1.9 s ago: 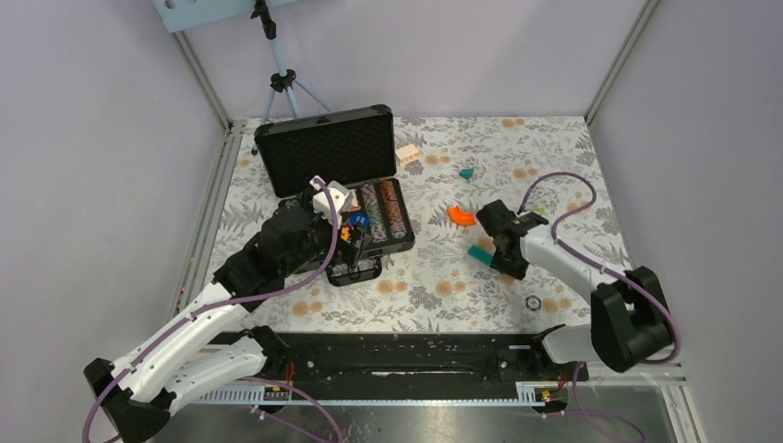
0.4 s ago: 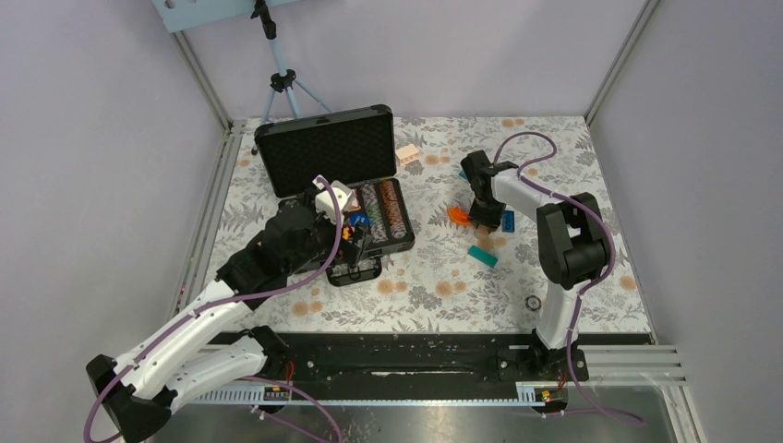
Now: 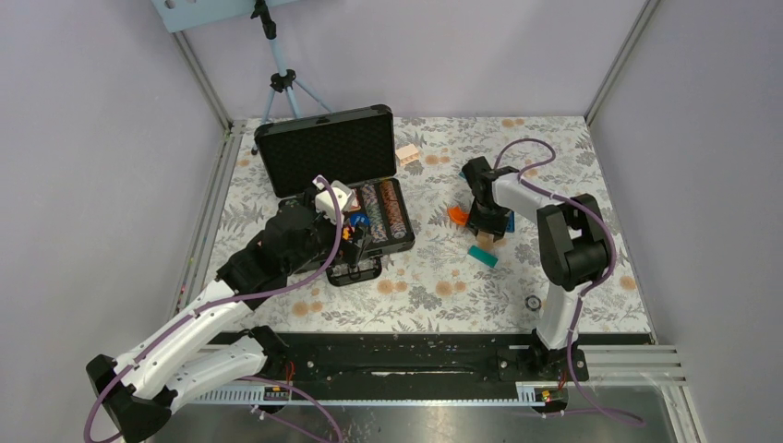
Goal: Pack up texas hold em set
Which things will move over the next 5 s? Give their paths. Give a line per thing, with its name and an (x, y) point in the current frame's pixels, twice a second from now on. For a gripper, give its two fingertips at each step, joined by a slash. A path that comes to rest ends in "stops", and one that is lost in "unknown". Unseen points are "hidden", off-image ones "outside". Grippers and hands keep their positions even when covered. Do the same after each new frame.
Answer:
small wooden cube: (485, 239) (485, 223) (486, 226) (486, 229) (486, 230) (486, 230) (491, 229) (514, 243) (540, 285) (535, 292) (534, 297)
robot's right gripper: (478, 234)/(494, 239) (476, 219)/(492, 224) (478, 225)/(494, 229) (478, 232)/(492, 235) (480, 229)/(493, 233) (480, 229)/(492, 232) (481, 227)/(491, 229) (517, 237)/(527, 241) (542, 280)/(552, 285) (533, 285)/(543, 290) (536, 292)/(546, 297)

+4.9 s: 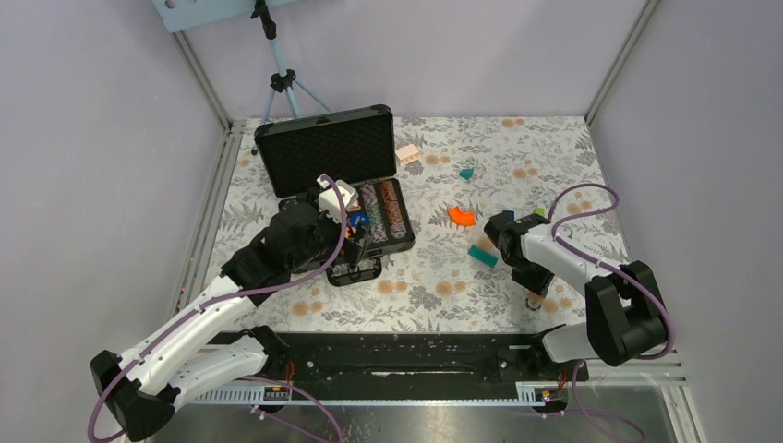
small wooden cube: (535, 296) (533, 299) (532, 299) (532, 293) (531, 286) (532, 283) (535, 287) (535, 288) (520, 272) (505, 257) (472, 225)
robot's right gripper: (535, 289)/(545, 294) (534, 293)/(544, 297) (530, 291)/(540, 296) (528, 291)/(538, 295) (522, 284)/(532, 288) (532, 276)/(540, 281) (539, 284)/(547, 290) (539, 286)/(546, 290) (533, 286)/(542, 290) (517, 266)/(527, 271) (472, 222)/(482, 225)

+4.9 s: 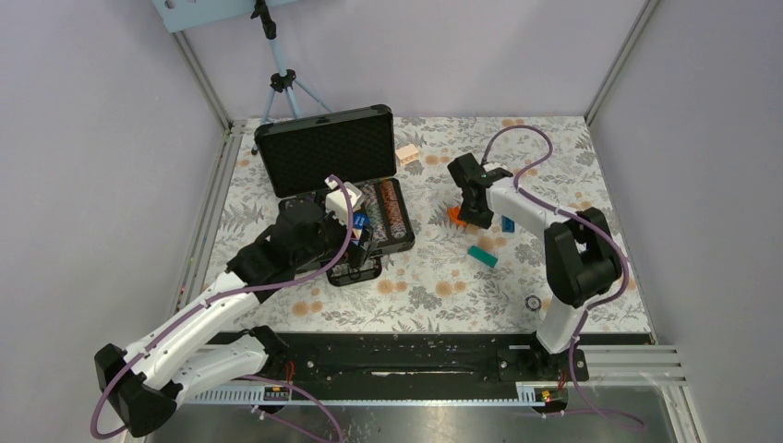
teal rectangular block: (482, 256) (482, 256) (482, 256) (482, 256) (482, 256) (482, 255) (482, 255) (471, 256) (457, 272) (450, 251) (448, 243)
robot's left gripper: (346, 219)/(376, 242) (346, 219)/(376, 242) (346, 219)/(376, 242) (347, 219)/(376, 242) (347, 220)/(377, 243) (347, 219)/(376, 242) (346, 219)/(376, 242) (346, 219)/(376, 242) (357, 226)/(385, 247) (376, 240)/(396, 250) (420, 247)/(435, 256)
robot's right gripper: (471, 222)/(481, 225) (466, 221)/(491, 230) (472, 248)/(501, 259) (481, 248)/(494, 274) (489, 241)/(489, 269) (486, 250)/(485, 260) (486, 251)/(487, 256) (474, 250)/(478, 255) (451, 271)/(457, 272) (449, 245)/(454, 249) (448, 234)/(452, 238)

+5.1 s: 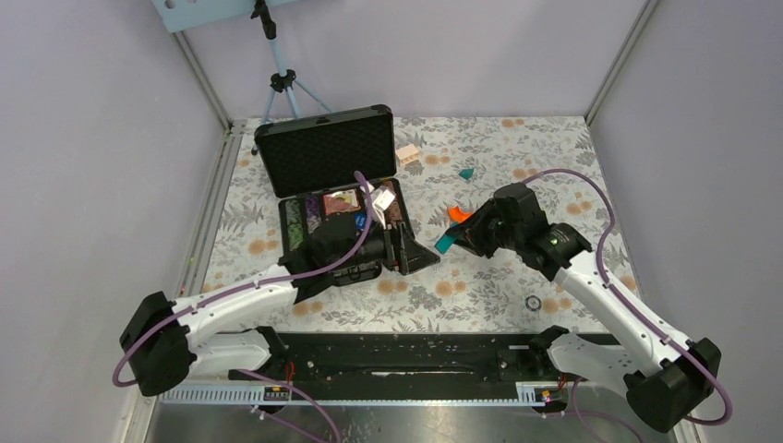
teal rectangular block: (448, 241) (447, 240) (447, 239) (449, 239) (436, 252) (415, 267) (412, 279) (416, 274) (417, 270) (427, 270) (504, 267)
robot's left gripper: (425, 249)/(439, 257) (431, 250)/(444, 256) (442, 250)/(447, 252) (446, 249)/(449, 250) (441, 256)/(443, 258) (403, 282)/(404, 285) (401, 288)/(401, 291) (409, 280)/(409, 282) (412, 278)/(412, 280) (414, 277)/(414, 280) (386, 239)/(398, 254)
robot's right gripper: (448, 233)/(452, 238) (447, 233)/(450, 238) (446, 233)/(449, 238) (447, 238)/(451, 242) (454, 230)/(473, 243) (440, 252)/(450, 239) (425, 256)/(428, 245) (427, 265)/(430, 255) (427, 265)/(428, 259) (427, 264)/(427, 264) (505, 251)/(507, 250)

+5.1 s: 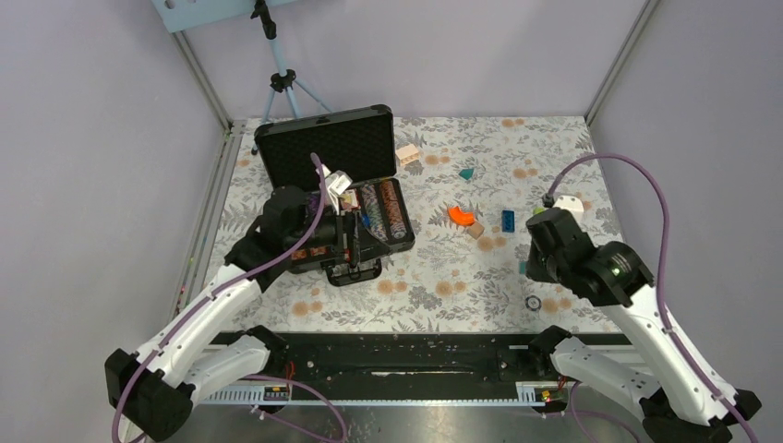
teal rectangular block: (526, 266) (563, 287) (554, 291) (545, 288) (543, 291) (544, 300) (542, 305) (540, 305) (522, 295) (495, 284) (477, 279)
black and white poker chip: (533, 302) (533, 302) (533, 302) (533, 302) (533, 302) (533, 302) (533, 302) (532, 302) (517, 298) (488, 290) (466, 286)
robot's left gripper: (374, 236)/(392, 248) (340, 228)/(369, 233) (334, 227)/(364, 233) stops
robot's right gripper: (530, 264)/(533, 264) (561, 278)/(563, 279) (555, 288)/(558, 288) (544, 283)/(546, 283) (543, 283)/(545, 284) (543, 295)/(545, 296) (542, 298)/(544, 299) (539, 298)/(541, 298) (520, 289)/(522, 289) (489, 277)/(491, 277) (459, 274)/(461, 274)

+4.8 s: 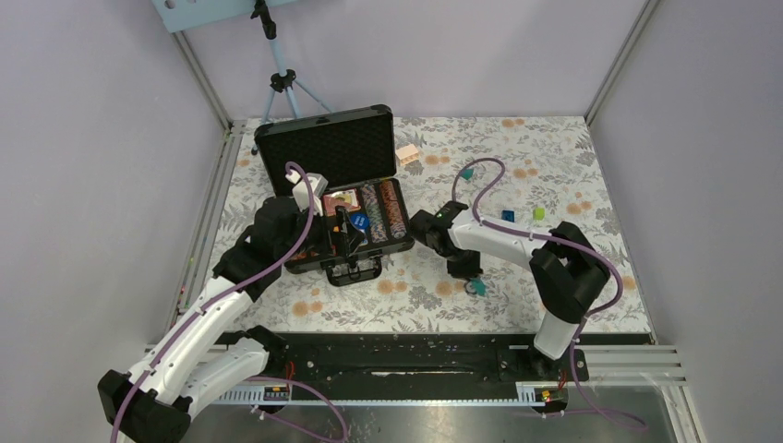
teal rectangular block: (477, 284) (475, 270) (474, 255) (472, 244) hidden hidden hidden hidden hidden hidden hidden
black and white poker chip: (471, 288) (455, 284) (440, 281) (427, 278) stops
robot's right gripper: (474, 279)/(476, 279) (436, 267)/(438, 267) (473, 251)/(475, 252) (483, 239)/(514, 251) (426, 268)/(455, 268) (414, 275)/(435, 274) stops

